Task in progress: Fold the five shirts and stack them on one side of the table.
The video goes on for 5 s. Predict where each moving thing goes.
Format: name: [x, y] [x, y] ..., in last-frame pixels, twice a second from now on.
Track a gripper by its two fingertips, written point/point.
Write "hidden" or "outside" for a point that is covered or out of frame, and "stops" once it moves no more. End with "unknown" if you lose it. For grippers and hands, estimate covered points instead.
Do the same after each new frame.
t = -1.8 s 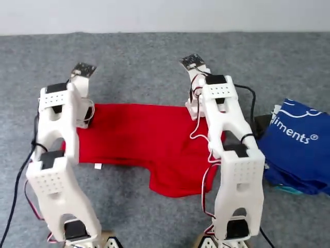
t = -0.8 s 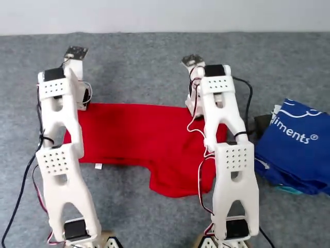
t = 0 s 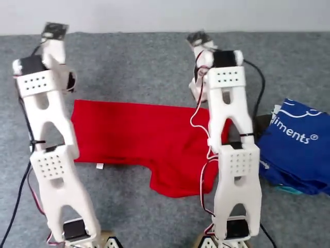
red shirt: [151, 142] [151, 142] [151, 142] [151, 142] [151, 142] [148, 137] [146, 134] stops
left gripper: [73, 92]/[69, 93] [114, 117]/[110, 115] [178, 162]/[177, 155] [190, 191]/[185, 177] [187, 187]/[186, 181] [185, 167]/[184, 162] [182, 149]/[180, 145] [176, 135]/[174, 130] [175, 132]/[173, 127] [176, 137]/[174, 133] [166, 141]/[164, 137]
right gripper: [203, 104]/[207, 103] [240, 108]/[245, 107] [292, 140]/[298, 140] [304, 160]/[309, 161] stops

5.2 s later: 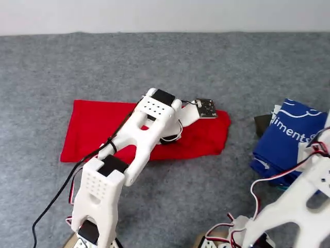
red shirt: [145, 132] [145, 133] [145, 133] [145, 133] [145, 133] [145, 133] [144, 132] [137, 131] [146, 131] [168, 131] [173, 134]
left gripper: [162, 143]/[160, 138] [167, 132]/[164, 128] [160, 136]/[157, 133] [138, 139]/[134, 136] [114, 128]/[109, 125] [91, 133]/[78, 131] [81, 138]/[67, 135] [75, 127]/[68, 125] [104, 124]/[101, 122] [160, 130]/[157, 127] [191, 140]/[188, 136]

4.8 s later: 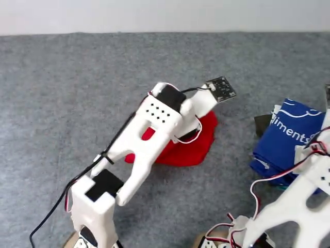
red shirt: [172, 133] [175, 135] [176, 140] [176, 140] [176, 140] [176, 141] [175, 141] [175, 141] [175, 139] [175, 137] [175, 134]
left gripper: [185, 138]/[182, 135] [201, 142]/[197, 137] [182, 139]/[175, 129] [180, 147]/[175, 139] [189, 162]/[186, 153] [191, 160]/[188, 153] [152, 139]/[148, 135] [92, 116]/[88, 114] [69, 106]/[64, 105] stops
right gripper: [302, 163]/[307, 163] [302, 163]/[307, 163] [302, 163]/[307, 163] [302, 163]/[307, 163] [302, 163]/[307, 163] [302, 163]/[307, 163] [277, 151]/[283, 152] [236, 132]/[244, 132] [217, 120]/[224, 120] [212, 111]/[218, 111] [208, 103]/[212, 103]

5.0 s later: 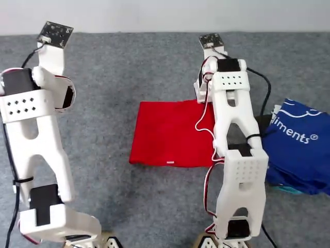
red shirt: [175, 134] [175, 135] [175, 135] [184, 136] [191, 135] [187, 125] [185, 120] stops
right gripper: [208, 103]/[212, 103] [201, 116]/[211, 114] [193, 134]/[220, 133] [205, 136]/[222, 134] [214, 133]/[222, 129] [208, 113]/[215, 107] [195, 96]/[206, 93] [185, 98]/[201, 99] [187, 112]/[208, 118] [188, 116]/[211, 128] [188, 115]/[211, 129]

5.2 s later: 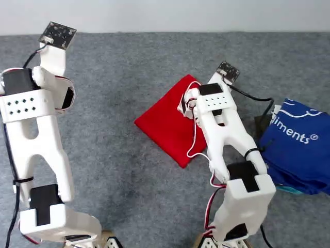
red shirt: [185, 120] [185, 119] [185, 116] [210, 118] [261, 111] [295, 123] [302, 136] [307, 142] [307, 143] [304, 144] [305, 145]
right gripper: [188, 114]/[211, 129] [186, 120]/[203, 131] [188, 120]/[194, 123] [207, 112]/[213, 113] [257, 114]/[263, 115] [301, 126]/[307, 126] [312, 133]/[320, 133] [318, 135]/[328, 135] [279, 147]/[288, 144] [284, 150]/[294, 147] [310, 164]/[319, 159]

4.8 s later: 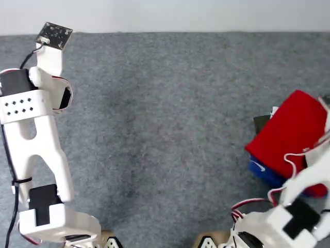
left gripper: [67, 108]/[62, 106] [67, 109]/[62, 106] [67, 109]/[62, 106] [79, 105]/[73, 104] [89, 107]/[84, 106] [96, 126]/[90, 125] [101, 139]/[95, 138] [105, 144]/[98, 144] [105, 164]/[99, 162] [104, 179]/[99, 176] [103, 175]/[97, 173]
right gripper: [306, 166]/[316, 161] [315, 161]/[324, 156] [304, 138]/[313, 134] [292, 139]/[301, 138] [280, 143]/[288, 143] [268, 155]/[274, 156] [250, 164]/[256, 165] [226, 168]/[232, 168] [222, 177]/[228, 177] [219, 183]/[225, 183] [219, 183]/[225, 183]

